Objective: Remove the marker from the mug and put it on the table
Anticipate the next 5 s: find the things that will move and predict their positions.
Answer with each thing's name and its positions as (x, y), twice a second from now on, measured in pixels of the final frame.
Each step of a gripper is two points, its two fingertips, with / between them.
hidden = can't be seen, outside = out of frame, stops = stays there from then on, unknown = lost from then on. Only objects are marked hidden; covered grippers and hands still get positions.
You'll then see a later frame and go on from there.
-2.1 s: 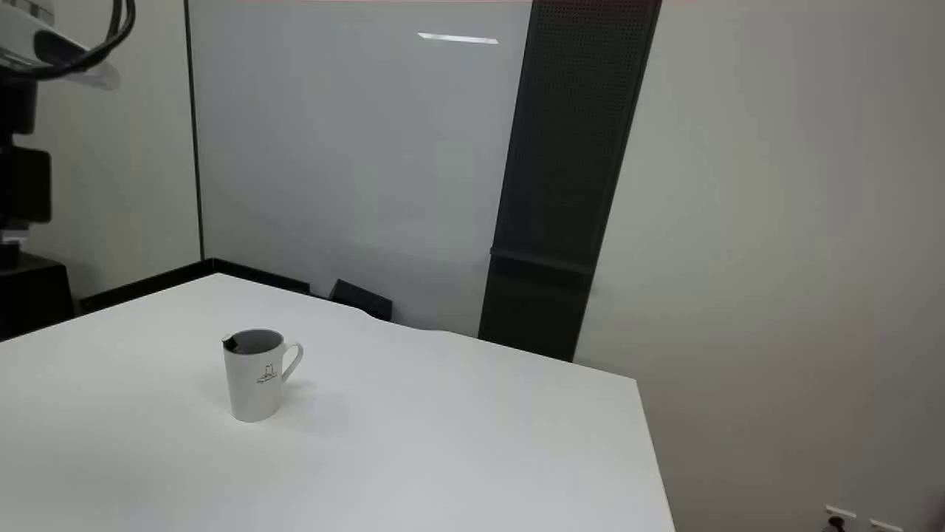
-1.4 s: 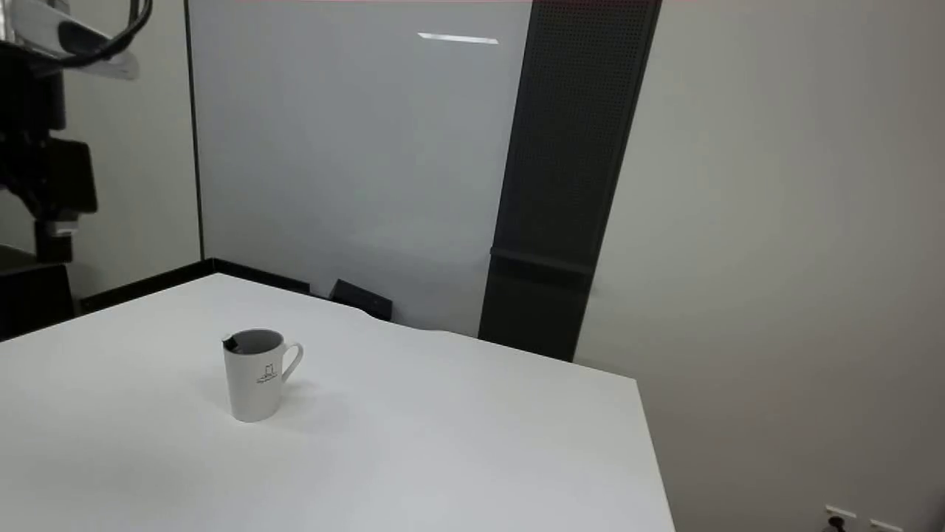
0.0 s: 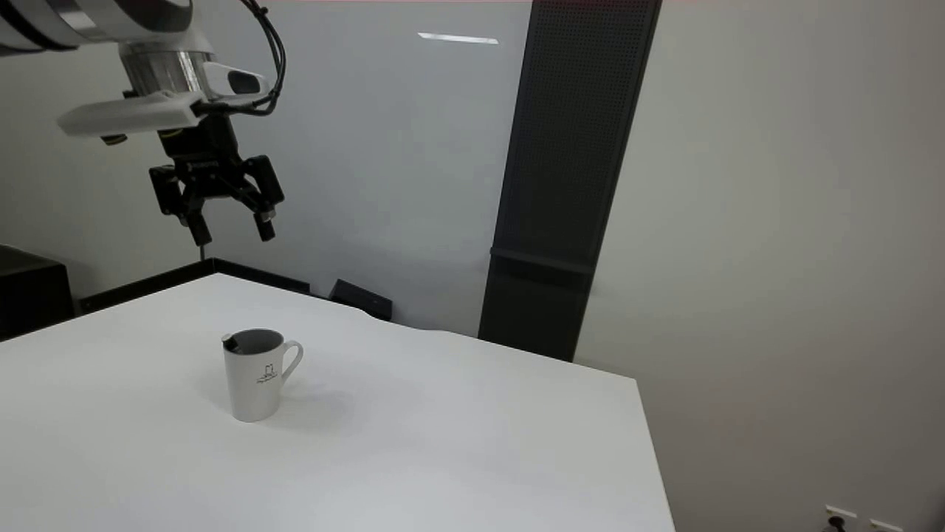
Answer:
gripper: (267, 239)/(208, 243) (251, 262)/(192, 266) (247, 267)/(189, 269) (244, 302)/(184, 308) (244, 319)/(185, 332) (249, 317)/(193, 331) (253, 315)/(200, 330) (249, 323)/(198, 337) (251, 325)/(200, 338) (249, 329)/(202, 342) (241, 338)/(216, 344)

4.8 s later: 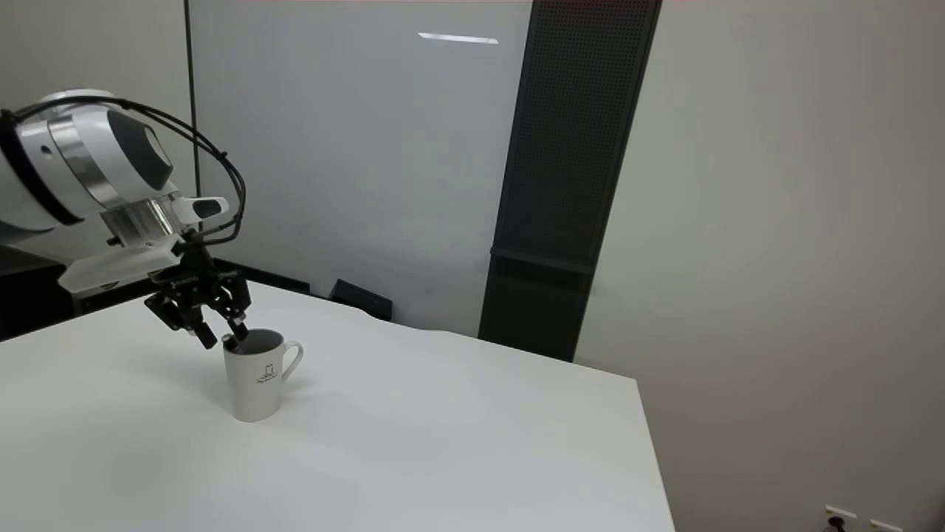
marker with black cap: (250, 375) (251, 374) (254, 369) (269, 347) (279, 322) (302, 293) (291, 321) (262, 374) (196, 458) (151, 494) hidden
white mug: (258, 375) (260, 378) (261, 378) (276, 378) (280, 378) (289, 380) stops
gripper: (244, 335)/(211, 344) (238, 338)/(222, 342) (242, 335)/(227, 339) (259, 314)/(245, 318) (272, 292)/(257, 294) (301, 252)/(287, 255) (312, 244)/(298, 246) (281, 329)/(267, 325) (225, 422)/(215, 410) (183, 466)/(182, 446) (213, 506)/(209, 487)

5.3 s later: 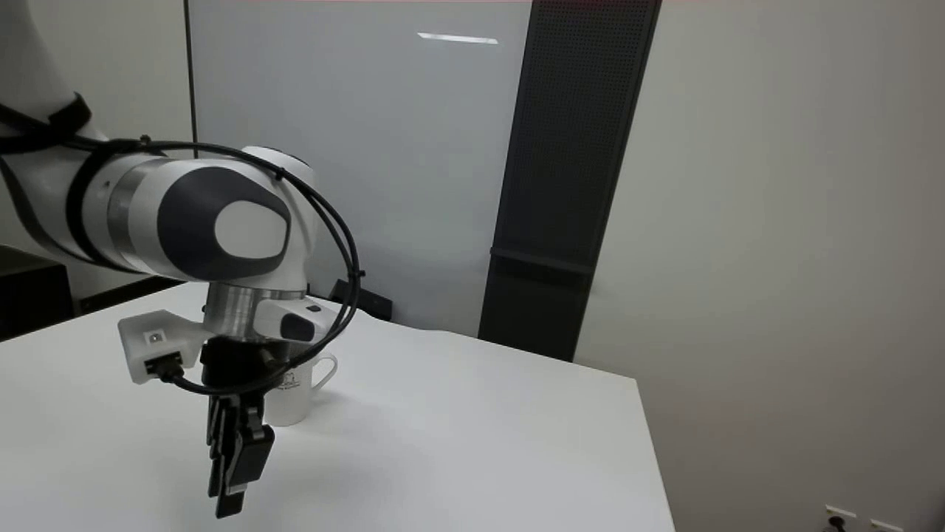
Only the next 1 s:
gripper: (233, 512)/(222, 491) (252, 484)/(234, 454) (239, 432)/(243, 389)

